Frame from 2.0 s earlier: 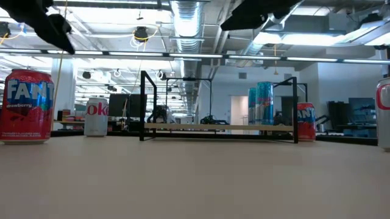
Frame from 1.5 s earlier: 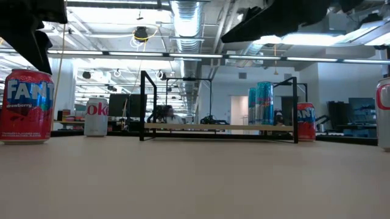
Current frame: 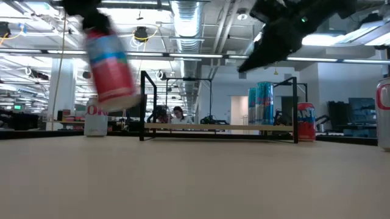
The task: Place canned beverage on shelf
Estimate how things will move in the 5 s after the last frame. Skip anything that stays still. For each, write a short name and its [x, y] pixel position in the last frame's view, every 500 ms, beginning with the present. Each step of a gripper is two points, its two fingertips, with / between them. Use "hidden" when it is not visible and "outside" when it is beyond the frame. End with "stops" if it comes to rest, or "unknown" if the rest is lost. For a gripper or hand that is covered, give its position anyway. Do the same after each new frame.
red Fanta can: [110, 70] [155, 84] [199, 98] [207, 102] [207, 102] [207, 102] [207, 102] [209, 103] [216, 104] [220, 105] [223, 106]
robot's left gripper: [126, 46]/[118, 32] [217, 53]/[214, 51] [216, 85]/[213, 83] [214, 87]/[210, 85] [185, 64]/[184, 56] [161, 33]/[151, 19] [143, 49]/[131, 46] [139, 72]/[128, 77] [139, 76]/[130, 81] stops
robot's right gripper: [244, 72]/[242, 72] [270, 75]/[270, 75] [268, 83]/[270, 83] [265, 81]/[267, 80] [237, 73]/[235, 71] [198, 92]/[198, 91] [194, 95]/[194, 95] [200, 98]/[200, 98] [207, 97]/[207, 97] [212, 97]/[213, 97] [205, 80]/[205, 80]

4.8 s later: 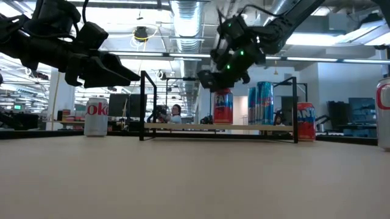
robot's right gripper: [209, 90]/[209, 90] [205, 77]/[206, 77] [205, 91]/[205, 91] [211, 93]/[211, 93] [211, 91]/[211, 91] [266, 57]/[266, 57] [291, 78]/[297, 79] [290, 93]/[308, 95] [291, 104]/[310, 104] [293, 106]/[311, 106] [296, 106]/[309, 106]

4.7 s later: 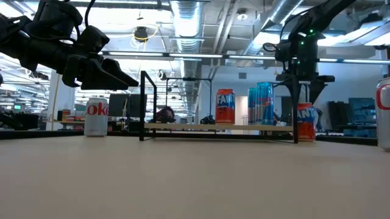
red Fanta can: [305, 122] [303, 117] [298, 91] [284, 66] [257, 82] [178, 128] hidden hidden hidden hidden hidden
robot's left gripper: [137, 83]/[127, 87] [137, 83]/[127, 87] [137, 83]/[127, 87] [138, 82]/[128, 86] [138, 82]/[128, 86] [138, 81]/[127, 85] [58, 38]/outside [9, 14]/[7, 13] outside outside [23, 78]/[23, 78]
robot's right gripper: [295, 106]/[310, 106] [295, 103]/[309, 103] [292, 73]/[305, 74] [280, 18]/[290, 26] [255, 3]/[260, 13] outside/[230, 2] [223, 24]/[220, 30] [234, 28]/[232, 31] [224, 31]/[223, 34] [219, 22]/[218, 25] [238, 49]/[237, 51]

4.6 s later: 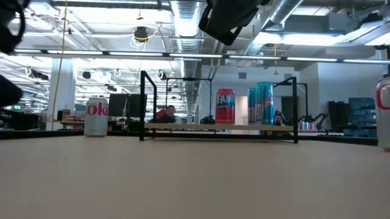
red Fanta can: hidden hidden [142, 124] [263, 128] [319, 130] [332, 131] [336, 131] [335, 131] [331, 131] stops
robot's left gripper: outside [38, 61]/[37, 61] outside [52, 31]/[52, 31] [73, 27]/[73, 27] [87, 41]/[87, 41] [73, 63]/[73, 63] [100, 46]/[100, 46] [121, 58]/[121, 58] [127, 49]/[126, 49] [119, 54]/[112, 54]
robot's right gripper: [216, 27]/[215, 30] [242, 43]/[241, 45] outside [307, 79]/[306, 80] [286, 98]/[285, 98] [291, 51]/[291, 51] [290, 49]/[290, 49] [299, 37]/[300, 37] [324, 76]/[325, 76] [324, 102]/[329, 102] [336, 108]/[355, 107]

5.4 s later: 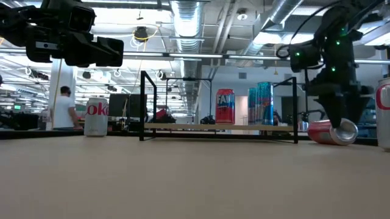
red Fanta can: [333, 132] [331, 132] [330, 132] [333, 131] [353, 132] [357, 124] [351, 110] [345, 97] [301, 56] [241, 53] [218, 82]
robot's right gripper: [336, 129]/[355, 127] [332, 121]/[357, 121] [314, 106]/[343, 111] [314, 115]/[344, 119] [328, 128]/[359, 126] [343, 133]/[373, 129] [353, 140]/[375, 134] [340, 117]/[363, 113] [287, 54]/[303, 59] [228, 59]/[243, 65] [206, 88]/[225, 89]

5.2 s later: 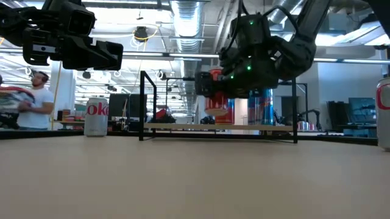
red Fanta can: [217, 92] [219, 99] [217, 100] [216, 101] [217, 101] [218, 101] [220, 101] [222, 100] stops
robot's right gripper: [205, 93]/[225, 94] [205, 99]/[227, 99] [200, 85]/[224, 85] [206, 65]/[223, 72] [206, 72]/[220, 79] [204, 84]/[218, 89] [209, 78]/[226, 83] [212, 82]/[231, 85] [214, 88]/[236, 88] [212, 91]/[235, 89] [212, 96]/[233, 93]

